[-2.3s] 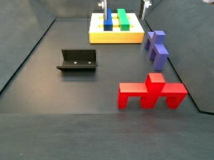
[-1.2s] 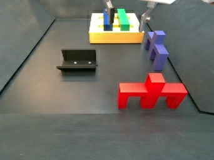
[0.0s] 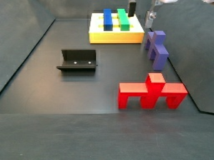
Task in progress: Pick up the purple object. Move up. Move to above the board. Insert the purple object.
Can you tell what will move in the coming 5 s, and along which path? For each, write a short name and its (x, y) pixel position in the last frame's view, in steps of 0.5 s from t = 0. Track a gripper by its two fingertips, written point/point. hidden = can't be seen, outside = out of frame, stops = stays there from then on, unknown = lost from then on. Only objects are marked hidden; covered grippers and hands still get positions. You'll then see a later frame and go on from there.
purple three-legged block: (157, 49) (157, 49) (157, 49) (157, 49) (157, 49) (157, 49) (157, 49) (157, 49) (159, 49) (160, 48) (162, 44)
gripper: (131, 16)/(146, 26) (133, 14)/(140, 24) (146, 18)/(151, 27) (158, 26)/(164, 35) (156, 27)/(162, 36) (155, 32)/(162, 43) (153, 33)/(160, 43) (155, 36)/(158, 40) (157, 35)/(160, 39) (159, 35)/(162, 40) (160, 35)/(163, 40)

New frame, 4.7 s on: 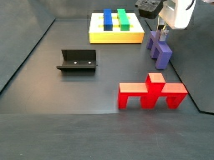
purple three-legged block: (160, 48) (163, 41) (172, 21) (181, 1) hidden hidden hidden hidden hidden (112, 0) (114, 2)
gripper: (158, 35)/(161, 40) (161, 28)/(164, 32) outside outside outside outside outside outside outside outside outside

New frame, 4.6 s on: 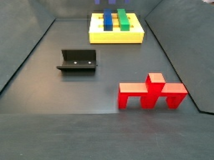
purple three-legged block: (112, 0) (114, 2) (115, 4) (115, 6) (114, 7) stops
gripper: outside outside outside outside outside outside outside (110, 0)/(118, 0) (110, 0)/(118, 0) outside outside

